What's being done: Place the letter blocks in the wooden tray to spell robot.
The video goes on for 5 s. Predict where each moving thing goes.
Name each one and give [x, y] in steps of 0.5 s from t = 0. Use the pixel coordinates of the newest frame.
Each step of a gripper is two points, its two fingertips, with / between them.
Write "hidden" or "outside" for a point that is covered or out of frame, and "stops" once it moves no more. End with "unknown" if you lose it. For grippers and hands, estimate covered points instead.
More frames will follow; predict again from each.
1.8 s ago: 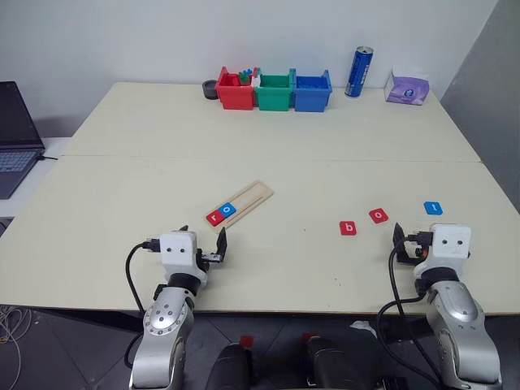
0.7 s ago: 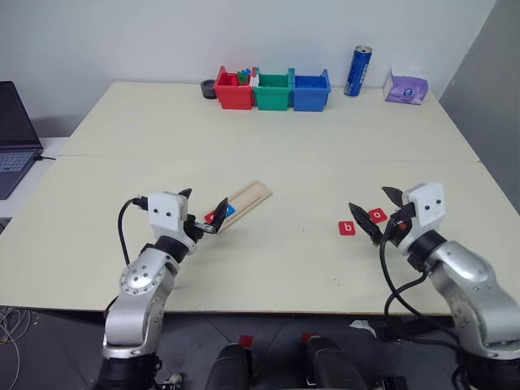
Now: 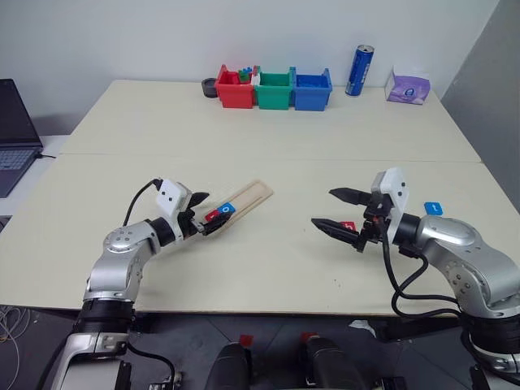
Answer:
wooden tray: [239, 206] [239, 206] [239, 206] [239, 206] [241, 207] [252, 216] [277, 243] [282, 252] stops
red letter r block: [214, 218] [214, 218] [214, 218] [214, 218] [217, 218] [226, 224] [245, 242] [249, 249] stops
blue letter o block: [227, 210] [227, 210] [227, 210] [227, 210] [229, 210] [241, 218] [263, 241] [267, 249] stops
left gripper: [209, 193]/[232, 212] [214, 202]/[234, 220] [216, 202]/[235, 221] [218, 202]/[237, 222] [222, 203]/[239, 224] [234, 210]/[246, 233] [259, 230]/[261, 259] [264, 236]/[265, 267] [265, 237]/[264, 271] [258, 227]/[257, 265] [261, 215]/[269, 253]
right gripper: [311, 219]/[329, 191] [309, 219]/[327, 193] [308, 216]/[326, 190] [307, 214]/[326, 188] [307, 214]/[326, 188] [310, 218]/[329, 191] [317, 232]/[334, 200] [316, 239]/[332, 205] [315, 239]/[331, 205] [329, 231]/[352, 208] [331, 228]/[366, 214]

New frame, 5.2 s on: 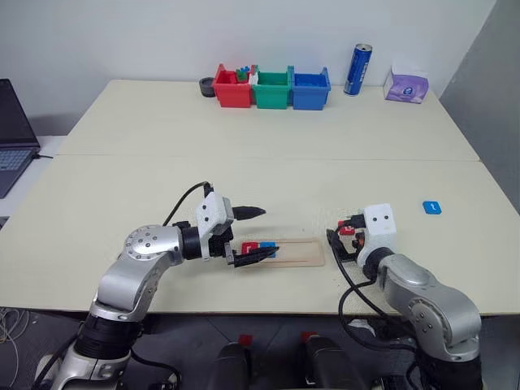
red letter b block: [347, 228] [348, 228] [349, 227] [348, 243] [346, 261] [346, 262] [345, 262] [344, 262] [330, 253] [275, 240] [280, 247]
left gripper: [266, 211]/[279, 247] [269, 211]/[283, 247] [271, 211]/[285, 248] [273, 222]/[284, 261] [275, 232]/[283, 274] [277, 231]/[283, 273] [279, 231]/[284, 274] [282, 231]/[284, 275] [278, 230]/[281, 274] [223, 230]/[231, 269] [223, 231]/[233, 270]
right gripper: [327, 229]/[366, 216] [334, 229]/[363, 221] [341, 228]/[359, 224] [339, 246]/[357, 240] [344, 252]/[369, 239] [351, 240]/[381, 217] [345, 258]/[362, 231] [339, 276]/[343, 245] [330, 264]/[333, 245] [276, 250]/[278, 232] [281, 257]/[283, 238]

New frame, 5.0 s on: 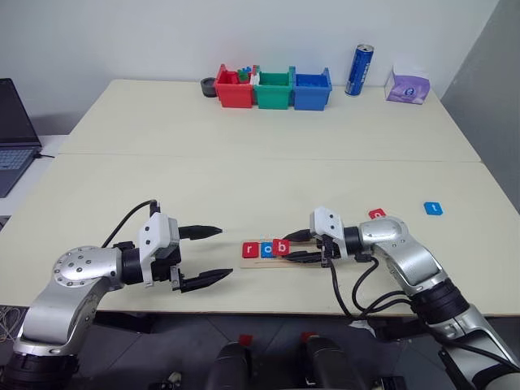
red letter o block: [377, 215] [377, 215] [377, 215] [377, 215] [377, 215] hidden [375, 214] [374, 216] [370, 224] [344, 258] [344, 261]
left gripper: [223, 231]/[233, 270] [227, 230]/[237, 270] [227, 227]/[237, 266] [227, 226]/[237, 266] [228, 225]/[238, 265] [246, 213]/[258, 251] [299, 191]/[313, 226] [299, 205]/[312, 241] [298, 211]/[309, 249] [293, 232]/[300, 275] [295, 232]/[302, 274]
right gripper: [281, 257]/[283, 238] [288, 255]/[289, 237] [286, 256]/[287, 238] [287, 256]/[288, 235] [291, 254]/[292, 224] [329, 223]/[344, 196] [363, 212]/[391, 203] [362, 222]/[388, 210] [364, 230]/[381, 218] [340, 265]/[355, 251] [341, 270]/[362, 244]

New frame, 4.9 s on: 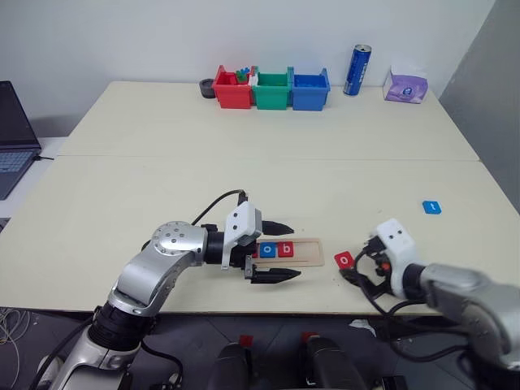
red letter o block: [344, 261] [344, 261] [344, 261] [334, 252] [318, 246] [305, 246] stops
left gripper: [294, 232]/[301, 273] [298, 232]/[302, 276] [298, 236]/[301, 280] [272, 229]/[277, 270] [250, 227]/[257, 265] [244, 227]/[253, 265] [243, 226]/[253, 263] [244, 224]/[253, 261] [292, 206]/[305, 244] [325, 196]/[341, 233] [337, 191]/[353, 229]
right gripper: [340, 270]/[365, 245] [344, 272]/[349, 237] [342, 280]/[340, 245] [333, 265]/[333, 240] [317, 255]/[318, 237] [305, 255]/[305, 237] [304, 256]/[304, 238] [304, 259]/[304, 230] [370, 207]/[399, 194] [415, 202]/[450, 200] [416, 203]/[447, 203]

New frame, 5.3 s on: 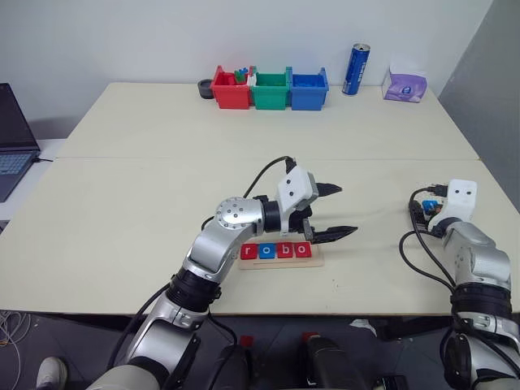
blue letter t block: [431, 206] [405, 222] [377, 243] [355, 260] [355, 260] [355, 259] [348, 254] [325, 246] [323, 249] [320, 249] [317, 250]
left gripper: [342, 189]/[358, 227] [330, 201]/[344, 240] [316, 215]/[325, 257] [305, 227]/[311, 270] [307, 228]/[312, 271] [309, 228]/[312, 272] [298, 225]/[301, 268] [270, 219]/[274, 258] [271, 217]/[276, 256] stops
right gripper: [412, 203]/[440, 203] [395, 214]/[421, 211] [371, 226]/[401, 221] [352, 220]/[387, 209] [349, 250]/[371, 227] [347, 271]/[358, 243] [344, 262]/[349, 246] [322, 256]/[325, 238] [321, 258]/[323, 240] [318, 258]/[319, 240] [314, 261]/[315, 240]

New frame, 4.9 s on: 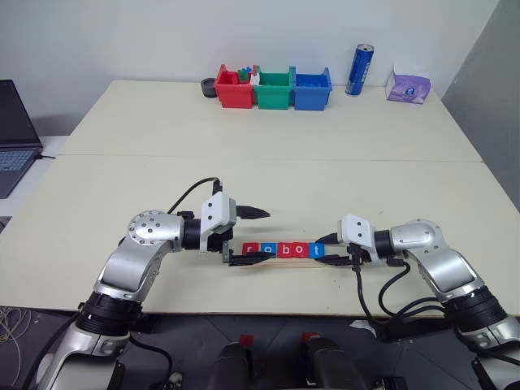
right gripper: [314, 259]/[315, 241] [314, 266]/[314, 236] [318, 257]/[320, 223] [317, 258]/[319, 224] [317, 259]/[319, 226] [319, 260]/[321, 233] [318, 258]/[319, 242] [305, 252]/[306, 243] [297, 246]/[298, 242] [310, 240]/[311, 236] [320, 235]/[321, 232]

